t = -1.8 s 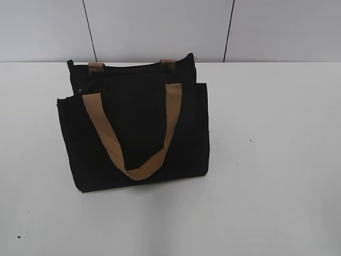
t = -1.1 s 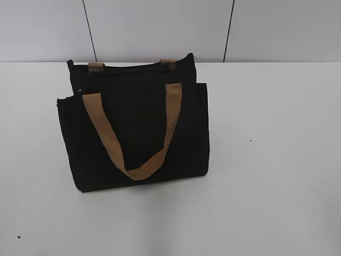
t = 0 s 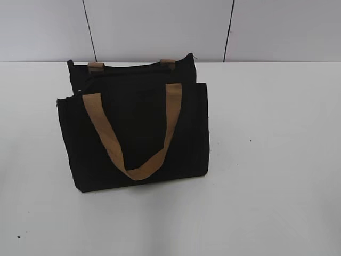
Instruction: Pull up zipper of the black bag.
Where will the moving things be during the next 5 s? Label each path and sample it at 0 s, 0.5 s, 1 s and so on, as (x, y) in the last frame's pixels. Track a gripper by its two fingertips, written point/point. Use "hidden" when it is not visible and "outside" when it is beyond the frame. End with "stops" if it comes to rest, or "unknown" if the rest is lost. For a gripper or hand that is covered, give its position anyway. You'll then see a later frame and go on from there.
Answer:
robot's left gripper: outside outside outside/(5, 96) (60, 130)/(72, 138) (87, 129)/(94, 135) (88, 123)/(89, 123) (37, 75)/(39, 76) (25, 63)/(27, 64) (36, 50)/(37, 51) (30, 43)/(32, 44) (30, 41)/(31, 42)
robot's right gripper: outside outside outside outside outside outside outside outside outside outside (281, 89)/(311, 83)

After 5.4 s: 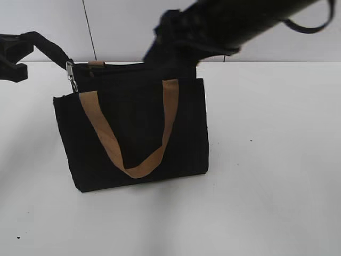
black bag with tan handles: (133, 123) (133, 123) (132, 123) (133, 121) (132, 122) (132, 121) (130, 121) (125, 122) (125, 120) stops
robot's left gripper: (30, 41)/(31, 42) (30, 41)/(31, 42) (30, 40)/(32, 41) (31, 37)/(33, 38) (31, 36)/(33, 37) (29, 53)/(30, 54) (13, 59)/(15, 59) (7, 66)/(9, 67) (7, 66)/(9, 67) stops
robot's right gripper: (135, 70)/(163, 62) (67, 76)/(83, 71) (65, 90)/(77, 88) (63, 80)/(75, 80) (68, 86)/(72, 86) (71, 71)/(71, 71) (95, 75)/(95, 75) (100, 80)/(100, 80) (134, 75)/(134, 75) (174, 67)/(174, 67) (188, 64)/(188, 64)

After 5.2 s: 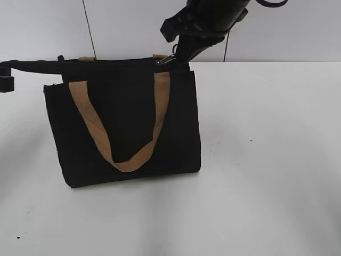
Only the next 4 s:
black bag with tan handles: (124, 119) (120, 125) stops
robot's left gripper: (3, 74)/(6, 74) outside outside outside stops
robot's right gripper: (187, 60)/(188, 60) (194, 48)/(220, 37) outside outside outside stops

